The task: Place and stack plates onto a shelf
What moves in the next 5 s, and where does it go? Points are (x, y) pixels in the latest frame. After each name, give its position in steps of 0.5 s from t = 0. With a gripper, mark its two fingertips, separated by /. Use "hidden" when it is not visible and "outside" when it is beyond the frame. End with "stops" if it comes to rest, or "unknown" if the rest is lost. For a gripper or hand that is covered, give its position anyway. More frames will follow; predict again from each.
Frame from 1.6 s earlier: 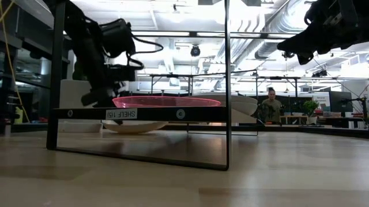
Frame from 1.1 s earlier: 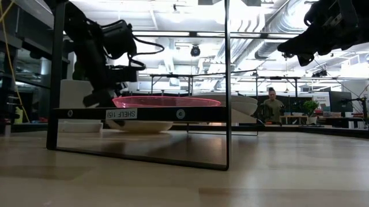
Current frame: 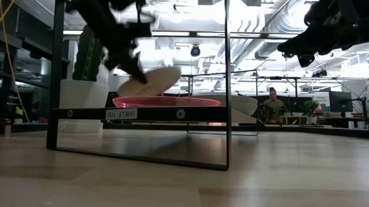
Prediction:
beige plate: (150, 83) (182, 83) (215, 82) (219, 90) (217, 97) stops
robot's left gripper: (145, 74)/(145, 74) (177, 51)/(177, 51) (206, 72)/(206, 72) (202, 75)/(200, 79) (189, 53)/(187, 57) (137, 11)/(134, 2) (123, 10)/(120, 2) (122, 8)/outside stops
robot's right gripper: (278, 49)/(278, 49) (277, 46)/(277, 46) (277, 47)/(277, 47) (277, 47)/(277, 47) (277, 45)/(277, 45) (278, 34)/(278, 34) outside outside outside outside outside

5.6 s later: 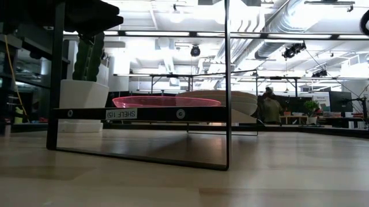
translucent pink plate: hidden hidden hidden (200, 82) (183, 84) (173, 80) (168, 82) (168, 102) stops
robot's left gripper: (122, 9)/(118, 0) (122, 8)/(118, 1) (122, 8)/outside (122, 6)/outside (122, 5)/outside (122, 5)/outside (122, 6)/outside (122, 6)/outside outside (104, 9)/(95, 3) outside
robot's right gripper: outside outside (325, 20)/(325, 20) (233, 62)/(233, 62) (213, 75)/(213, 75) (208, 71)/(208, 71) (208, 67)/(209, 71) (198, 34)/(199, 47) (227, 35)/(225, 45) (278, 43)/(277, 48) (282, 43)/(281, 49)

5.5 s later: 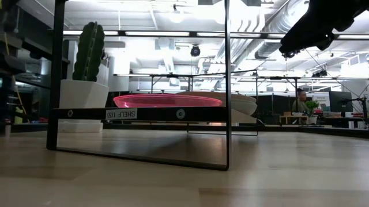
translucent pink plate: hidden hidden hidden hidden hidden hidden (129, 23) (157, 66) (165, 84) (165, 91) (165, 100)
robot's left gripper: outside outside outside outside outside outside outside (168, 44)/(168, 44) (163, 56)/(163, 56) (165, 59)/(164, 57) (167, 50)/(166, 45)
robot's right gripper: (281, 44)/(280, 50) (281, 44)/(280, 50) (281, 44)/(280, 50) (281, 44)/(280, 50) (281, 44)/(280, 50) (281, 44)/(280, 50) (280, 46)/(280, 52) (280, 59)/(280, 63) stops

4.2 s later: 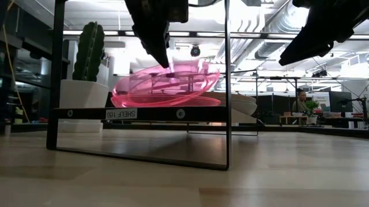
translucent pink plate: (165, 84) (165, 95) (165, 100) stops
robot's left gripper: (164, 58)/(164, 58) (166, 59)/(165, 56) (177, 23)/(177, 16) (126, 25)/(124, 21) (107, 44)/(107, 44) (102, 40)/(102, 40) (102, 40)/(102, 40) (102, 40)/(102, 40) (102, 40)/(102, 40) (101, 45)/(101, 45) (87, 67)/(87, 67)
robot's right gripper: (281, 58)/(280, 62) (281, 58)/(280, 62) (288, 61)/(286, 66) (279, 52)/(278, 57) (286, 14)/(284, 22) (300, 30)/(300, 31) (270, 37)/(270, 37) (294, 48)/(294, 48) (302, 42)/(302, 42) (305, 48)/(305, 48) (306, 48)/(306, 48)

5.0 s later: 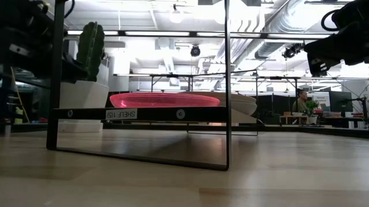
robot's left gripper: (87, 67)/(87, 67) (87, 37)/(87, 37) (86, 30)/(86, 30) stops
robot's right gripper: (306, 48)/(306, 48) (306, 49)/(306, 49) (306, 48)/(306, 48) (307, 32)/(307, 32) (307, 36)/(307, 36) stops

